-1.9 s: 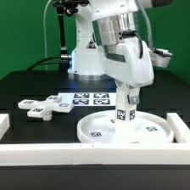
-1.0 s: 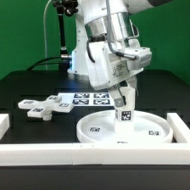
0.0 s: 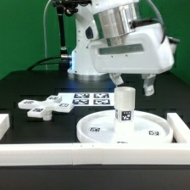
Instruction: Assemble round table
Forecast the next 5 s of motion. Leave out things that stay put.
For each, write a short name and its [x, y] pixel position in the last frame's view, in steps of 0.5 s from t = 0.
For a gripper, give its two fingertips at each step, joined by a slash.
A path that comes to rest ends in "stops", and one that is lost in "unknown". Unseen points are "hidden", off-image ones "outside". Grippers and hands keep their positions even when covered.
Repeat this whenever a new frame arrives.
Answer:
gripper: [125, 94]/[144, 97] [119, 90]/[147, 87] [111, 89]/[141, 83] [95, 88]/[119, 80] [94, 88]/[118, 81] [57, 91]/[78, 83] [42, 92]/[65, 84] [19, 91]/[47, 87] [23, 94]/[50, 89] [30, 93]/[58, 89] [33, 97]/[60, 91]

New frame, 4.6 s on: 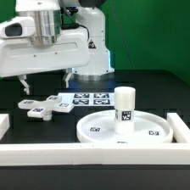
white cross-shaped table base: [46, 107] [46, 107] [46, 107] [46, 107] [46, 107] [46, 107] [46, 106] [49, 100] [51, 95] [87, 72] [99, 69]
gripper: [31, 93]/[60, 88] [33, 97]/[60, 92] [32, 100]/[59, 94] [31, 105]/[57, 99] [32, 107]/[58, 101] [32, 109]/[58, 103] [32, 109]/[58, 103] [37, 108]/[54, 104] [42, 95]/[60, 91] [77, 71]/[96, 67] [88, 68]/[108, 65]

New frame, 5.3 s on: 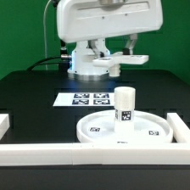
white cross-shaped table base: [116, 61] [126, 68] [125, 74] [125, 78] [124, 80] [124, 83] [124, 83] [125, 83] [125, 83] stops
gripper: [99, 62]/[120, 59] [114, 67]/[134, 64] [114, 74]/[134, 70] [113, 77]/[133, 73] [114, 82]/[133, 78] [113, 84]/[133, 80] [113, 84]/[133, 80] [112, 84]/[134, 81] [114, 83]/[135, 82] [118, 82]/[135, 83] [122, 81]/[131, 85]

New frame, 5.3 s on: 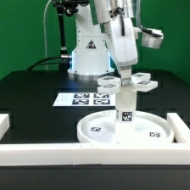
gripper: [126, 82]/[127, 85] [128, 82]/[122, 86] [132, 69]/[127, 75] [128, 70]/[134, 74] [126, 67]/[152, 67] [123, 69]/[156, 65] [124, 71]/[156, 64] [125, 74]/[145, 66] [124, 80]/[133, 71] [123, 85]/[132, 75] [122, 87]/[131, 77]

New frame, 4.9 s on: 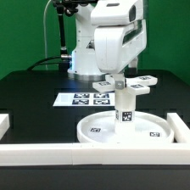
gripper: [123, 87]/[132, 77] [123, 86]/[129, 79] [119, 86]/[130, 79] [113, 86]/[131, 80] [112, 85]/[133, 81] [113, 85]/[134, 83] [117, 84]/[135, 84] [120, 83]/[131, 85] [128, 82]/[129, 85] [129, 81]/[128, 86] [131, 72]/[133, 76]

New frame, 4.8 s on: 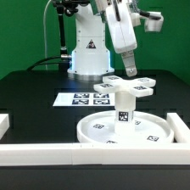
gripper: [131, 71]/[132, 75] [129, 72]/[144, 75] [125, 74]/[153, 73] [124, 75]/[157, 70] [125, 76]/[156, 69] [124, 80]/[143, 71] [123, 82]/[130, 74] [124, 89]/[128, 79] [123, 92]/[127, 82] [122, 90]/[127, 84] [116, 90]/[132, 84]

